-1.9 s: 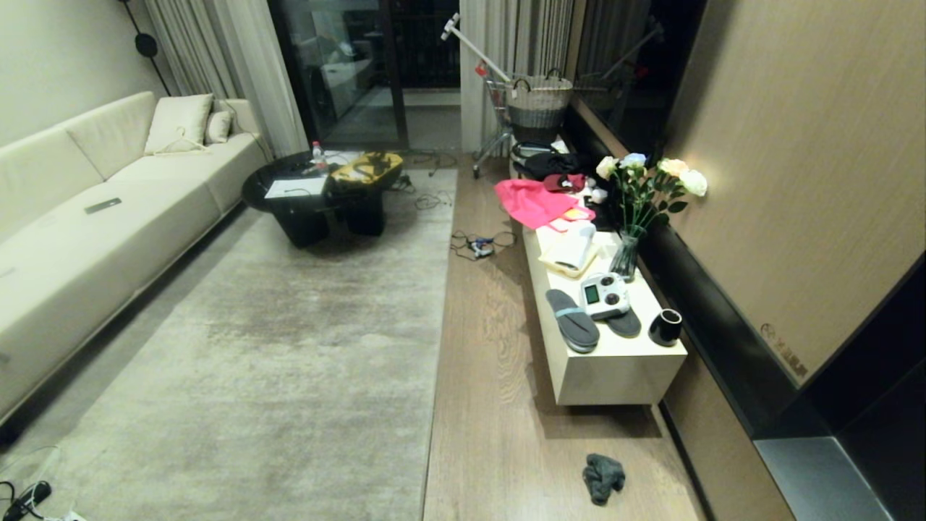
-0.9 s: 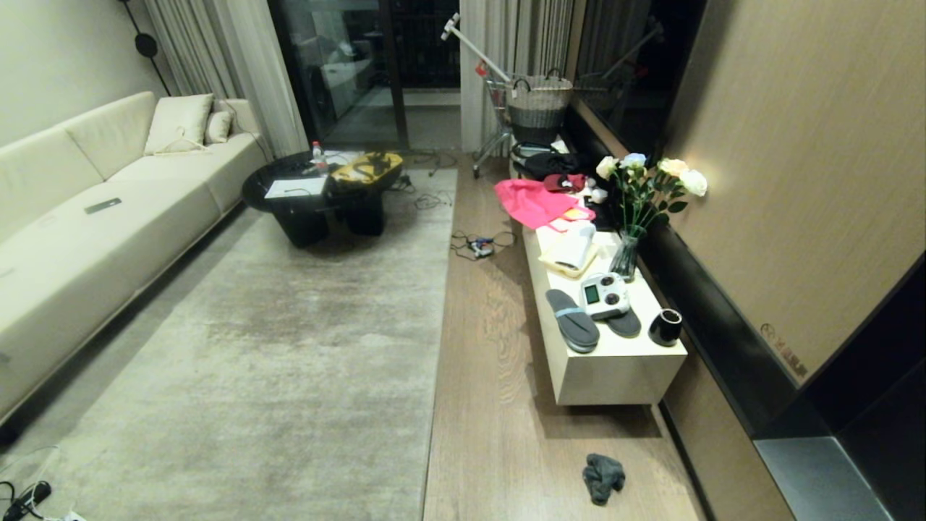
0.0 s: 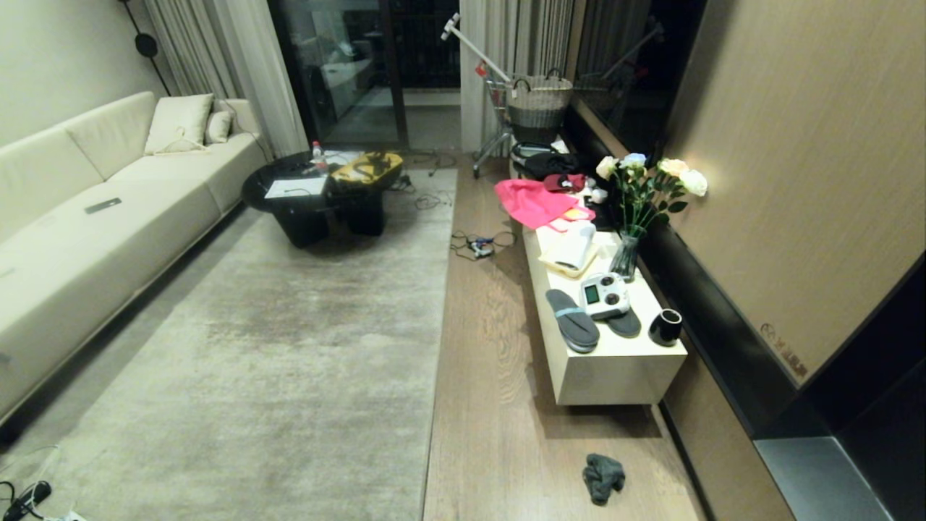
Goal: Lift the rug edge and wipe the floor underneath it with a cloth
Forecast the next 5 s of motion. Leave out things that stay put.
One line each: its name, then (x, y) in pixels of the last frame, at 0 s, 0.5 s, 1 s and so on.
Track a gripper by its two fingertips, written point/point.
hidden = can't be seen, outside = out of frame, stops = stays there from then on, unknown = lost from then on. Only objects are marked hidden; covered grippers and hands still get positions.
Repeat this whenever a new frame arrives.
dark gray cloth: (603, 478) (603, 478) (603, 478) (603, 478) (605, 475) (608, 470) (611, 462) (616, 451) (624, 439) (627, 431) (628, 430)

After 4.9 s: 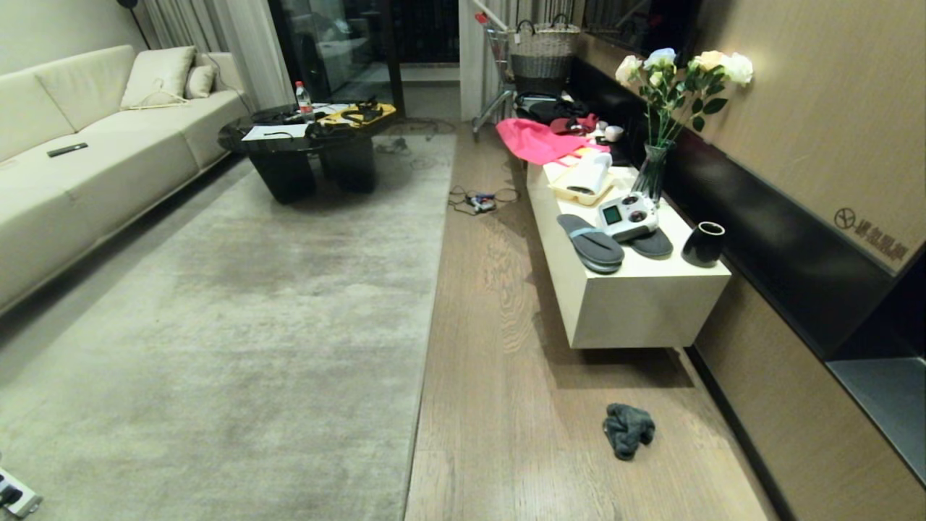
dark gray cloth: (628, 430) (628, 430) (629, 429) (629, 428) (629, 428) (629, 428) (629, 422) (630, 412) (633, 391) (636, 368) (642, 347)

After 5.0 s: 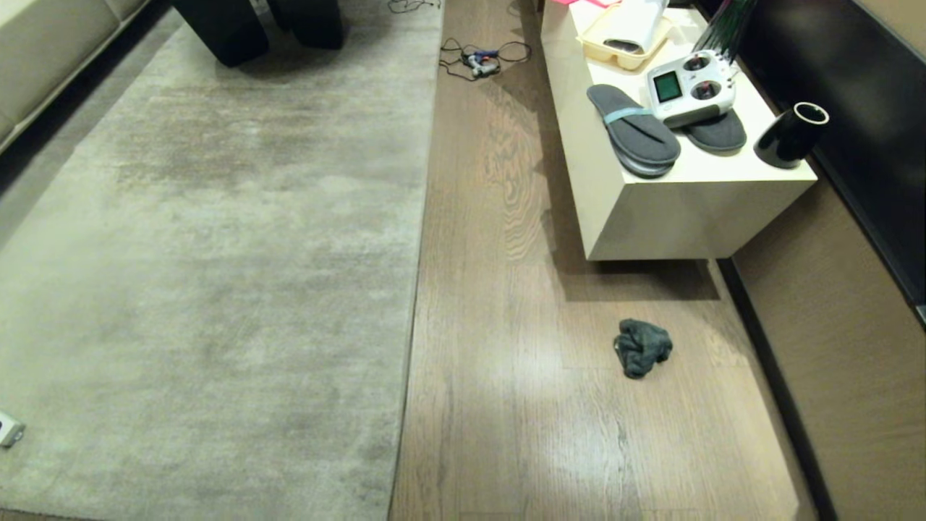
dark gray cloth: (642, 347) (649, 326) (659, 305) (671, 284) (685, 263) (704, 243) (728, 220) (757, 196) (779, 182) (786, 178) (786, 178)

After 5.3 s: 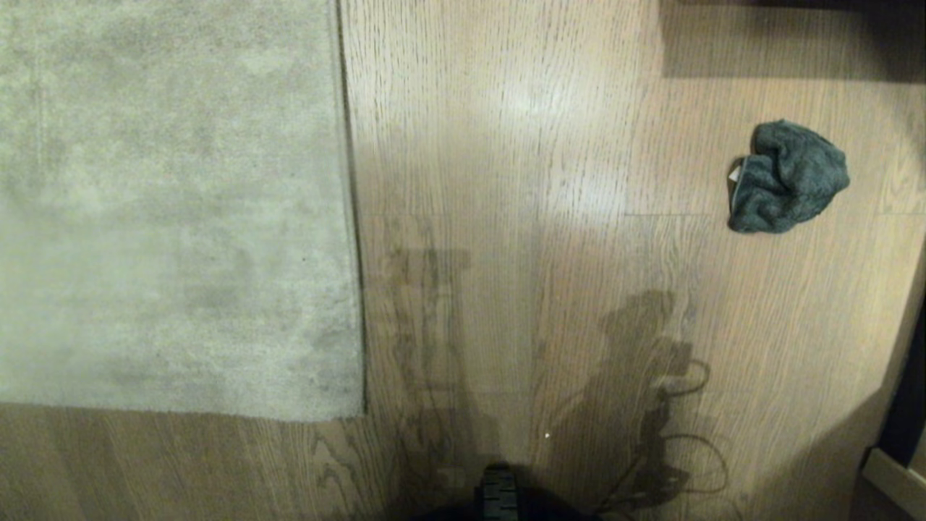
robot's right gripper: outside outside outside outside outside (796, 325)/(818, 320) (726, 239)/(779, 230) (739, 197)/(807, 191) (739, 188)/(811, 181) (730, 181)/(801, 174) (746, 182)/(783, 179)

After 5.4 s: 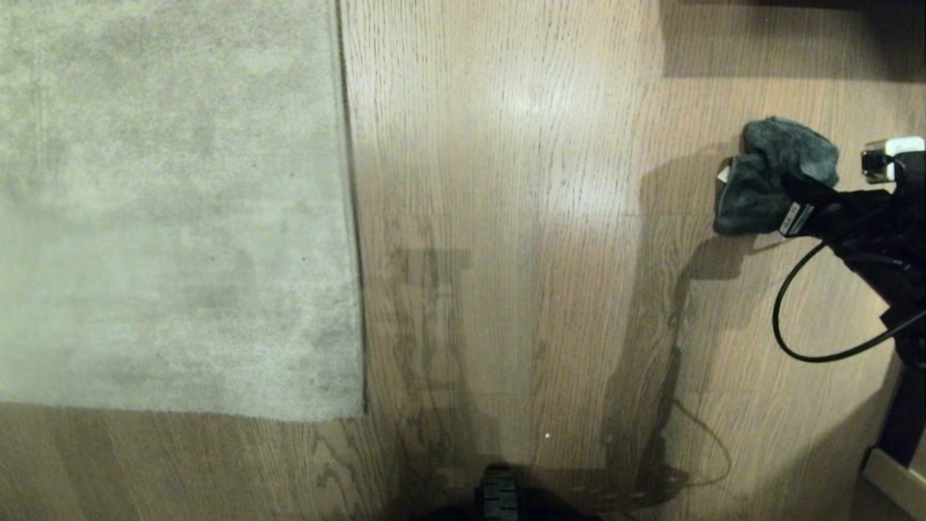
dark gray cloth: (774, 177) (787, 186) (801, 195) (807, 231) (809, 285) (811, 339) (821, 384) (835, 428) (841, 459) (855, 468) (872, 478)
robot's right gripper: (768, 181)/(770, 181) (793, 167)/(795, 166) (823, 174)/(826, 174) (825, 235)/(827, 235) (828, 295)/(830, 295) (827, 351)/(829, 350) (834, 391)/(837, 391) (853, 442)/(856, 442) (867, 494)/(870, 494) (887, 518)/(890, 517) outside

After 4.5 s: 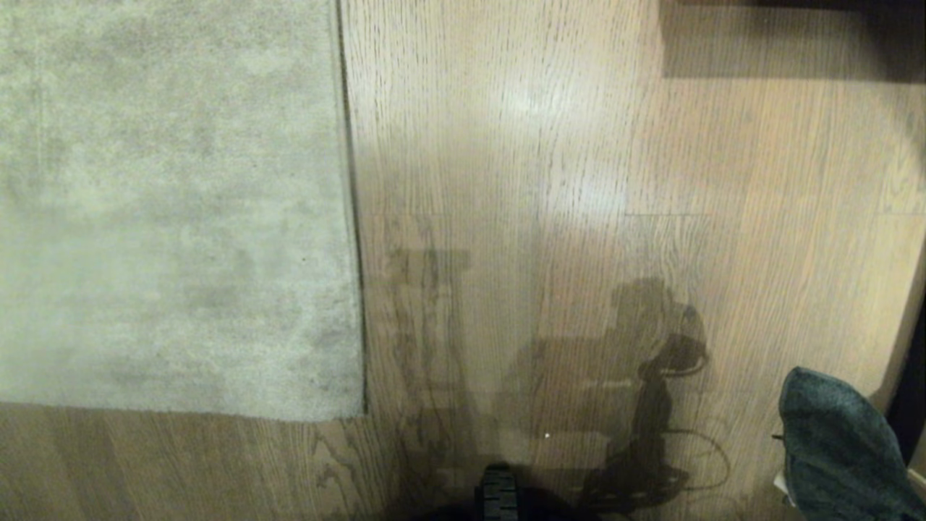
dark gray cloth: (854, 467) (871, 478) (889, 488) (892, 488) (893, 487) (894, 486) (887, 486) (880, 485) (861, 482) (874, 470) (886, 465)
robot's right gripper: (885, 515)/(889, 514) outside outside outside outside outside outside outside outside outside outside

